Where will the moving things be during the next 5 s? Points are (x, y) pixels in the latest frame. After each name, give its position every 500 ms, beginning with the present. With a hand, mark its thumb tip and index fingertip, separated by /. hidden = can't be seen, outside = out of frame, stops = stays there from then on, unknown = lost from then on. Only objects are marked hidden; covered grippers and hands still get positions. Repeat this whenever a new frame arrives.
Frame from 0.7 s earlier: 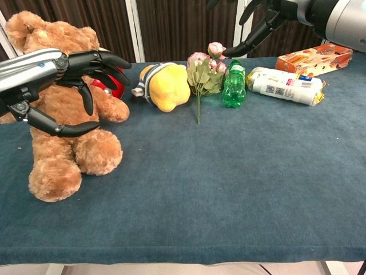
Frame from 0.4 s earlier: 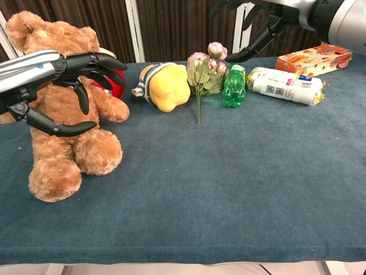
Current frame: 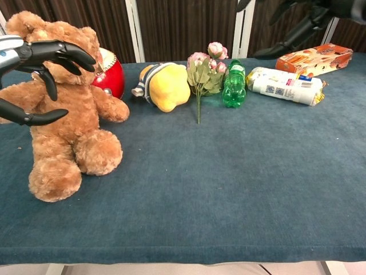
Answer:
left robot hand: (67, 112)/(95, 62) outside outside outside outside (9, 119)/(1, 99) (17, 116)/(3, 98) (15, 112)/(3, 96) (11, 111)/(1, 95) (13, 111)/(2, 94) (14, 105)/(2, 88)

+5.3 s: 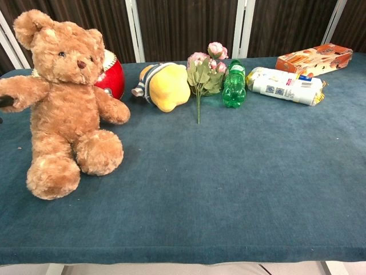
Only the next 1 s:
left robot hand: (13, 101)/(2, 85) (2, 96)/(0, 86) outside

